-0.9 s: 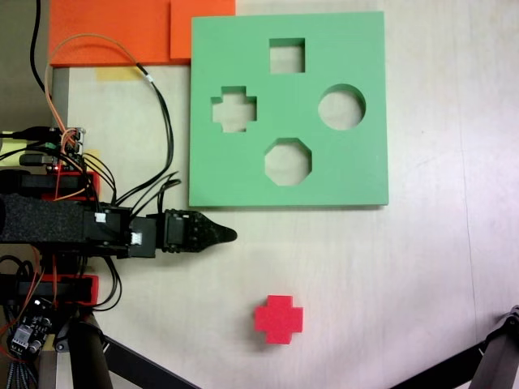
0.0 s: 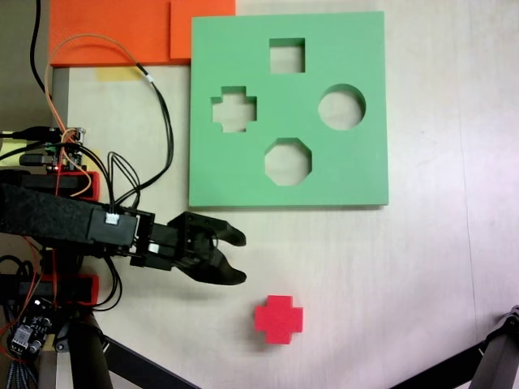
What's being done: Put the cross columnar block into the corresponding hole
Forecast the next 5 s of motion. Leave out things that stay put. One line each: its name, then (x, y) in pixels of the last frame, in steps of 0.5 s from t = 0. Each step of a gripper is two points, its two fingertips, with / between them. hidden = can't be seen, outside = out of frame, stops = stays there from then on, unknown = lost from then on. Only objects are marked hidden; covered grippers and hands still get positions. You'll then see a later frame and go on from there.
red cross-shaped block: (279, 319) (279, 319) (279, 319) (279, 319) (281, 319) (260, 306) (245, 212) (235, 125) (226, 97) stops
gripper: (247, 278)/(246, 255) (234, 319)/(238, 270) (265, 345)/(265, 291) (272, 356)/(273, 303) (268, 353)/(270, 306) (240, 330)/(241, 286) (230, 250)/(226, 207) (220, 148)/(215, 106) (211, 124)/(204, 83) (214, 126)/(208, 84) (212, 128)/(205, 87)

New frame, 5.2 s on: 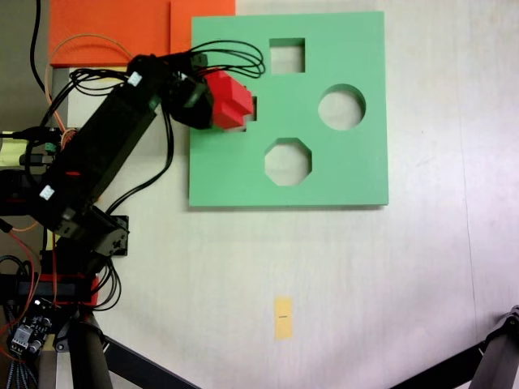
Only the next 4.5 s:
gripper: (213, 129)/(206, 88) (214, 133)/(208, 93) (217, 133)/(212, 93) (221, 131)/(217, 90) (215, 130)/(210, 89) (227, 138)/(224, 98) (230, 132)/(219, 83) (249, 173)/(212, 167) (260, 238)/(229, 237) (235, 241)/(212, 241)

